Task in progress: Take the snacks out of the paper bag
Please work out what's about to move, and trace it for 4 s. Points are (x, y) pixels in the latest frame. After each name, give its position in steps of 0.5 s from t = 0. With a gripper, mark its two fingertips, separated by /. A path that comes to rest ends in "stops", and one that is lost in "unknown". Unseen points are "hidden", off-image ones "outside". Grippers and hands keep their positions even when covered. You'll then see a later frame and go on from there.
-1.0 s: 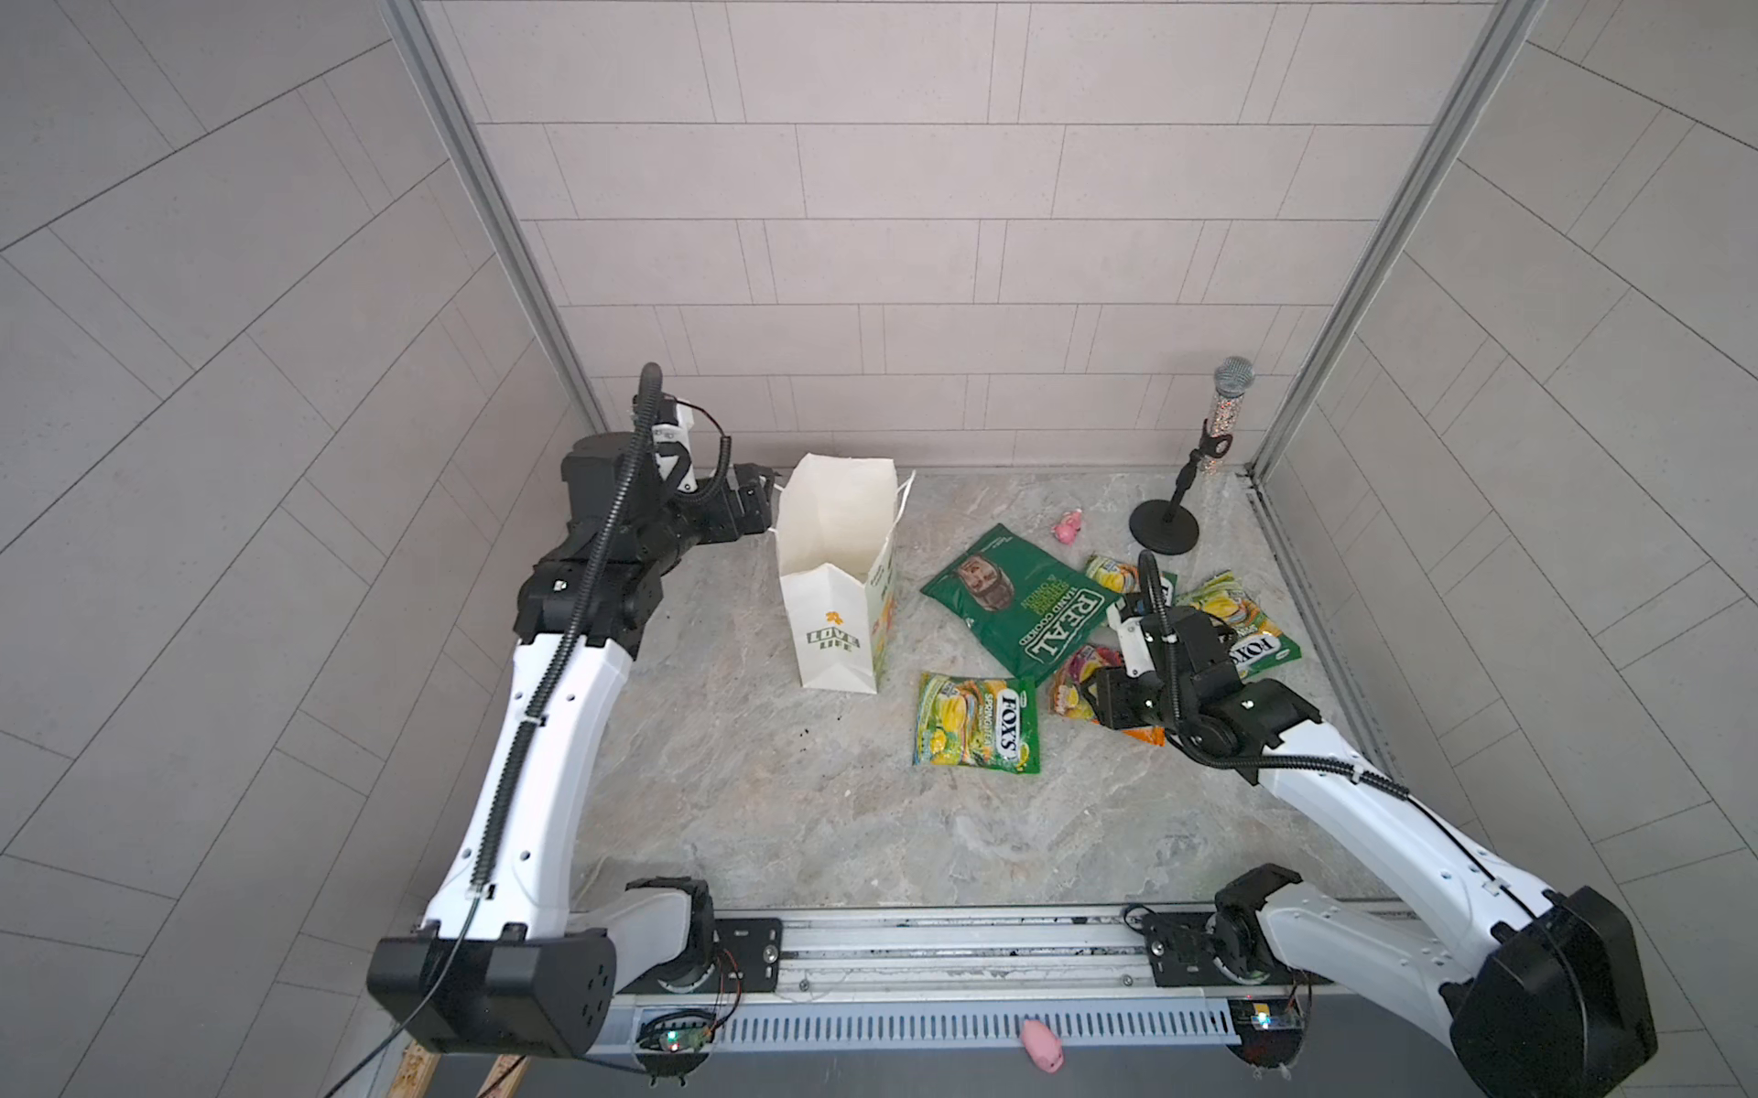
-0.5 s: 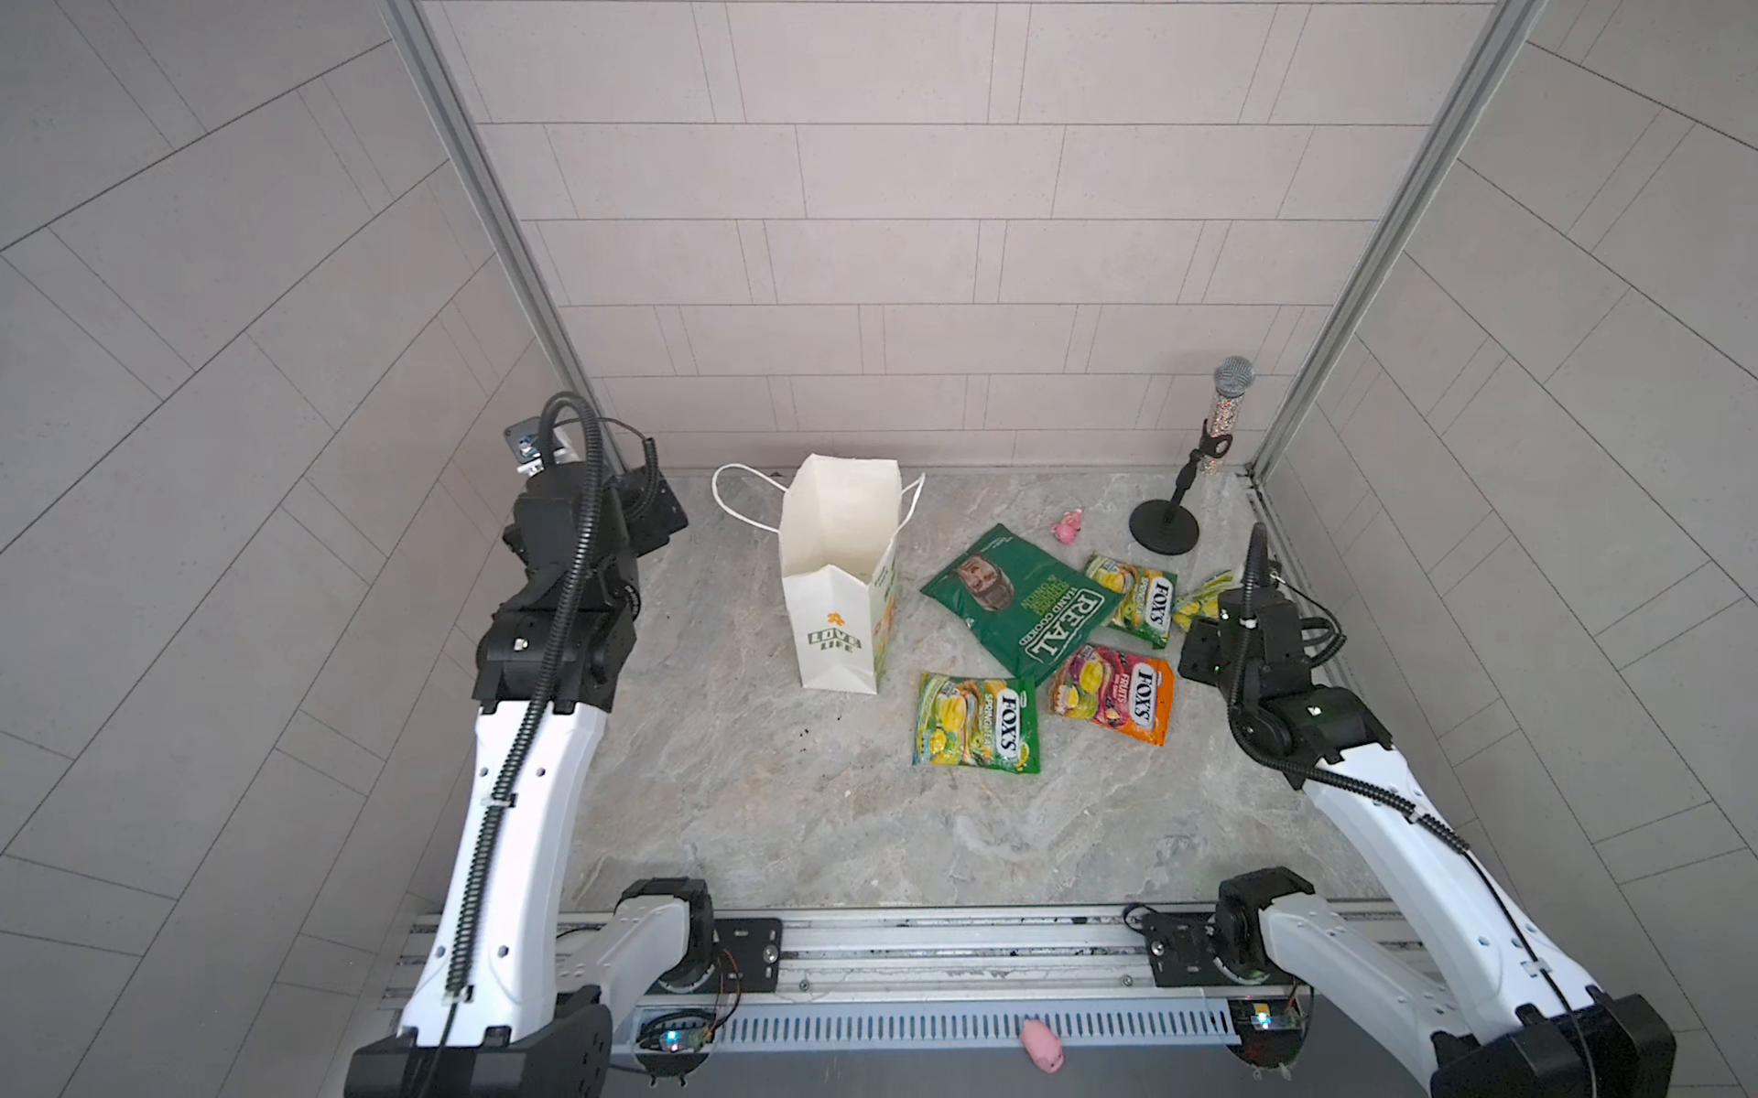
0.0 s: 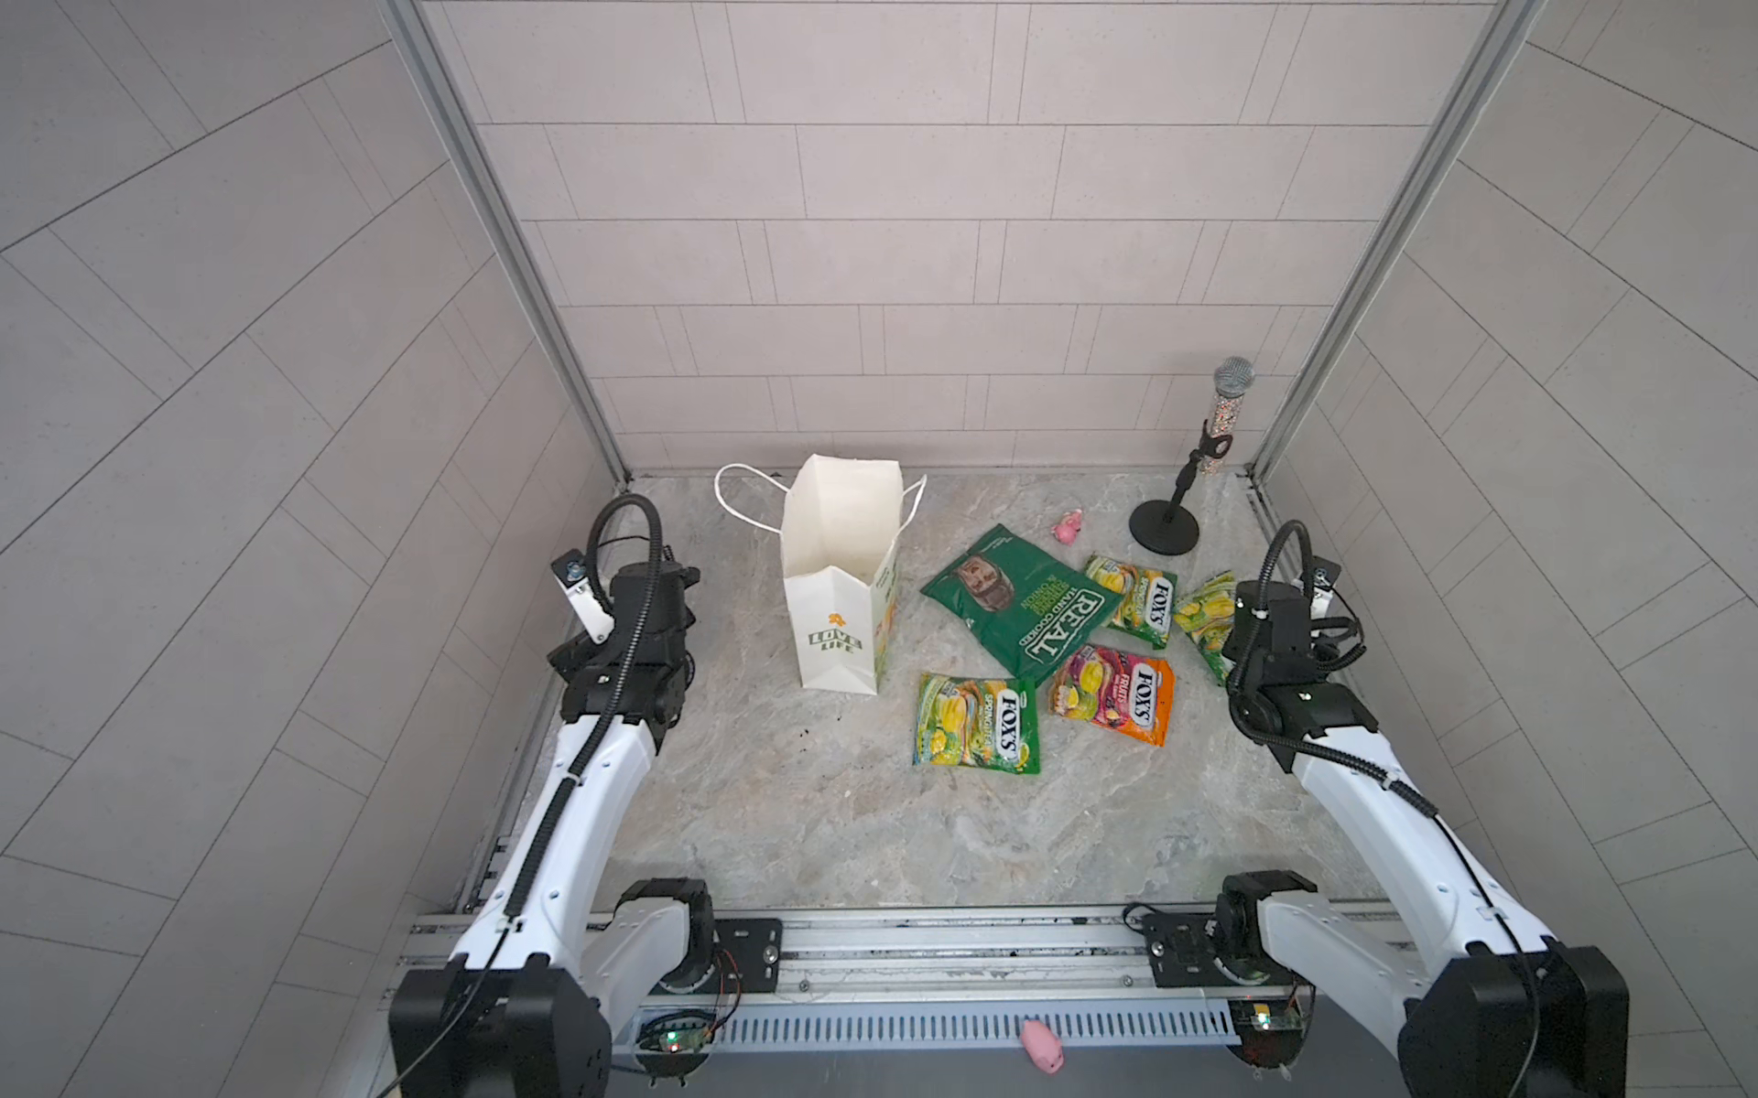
left gripper: (687, 579)/(659, 579) (715, 595)/(680, 595) (737, 603)/(694, 601) stops
right gripper: (1233, 631)/(1261, 626) (1218, 629)/(1253, 628) (1191, 629)/(1232, 629) (1164, 634)/(1207, 634) (1154, 624)/(1198, 624) stops

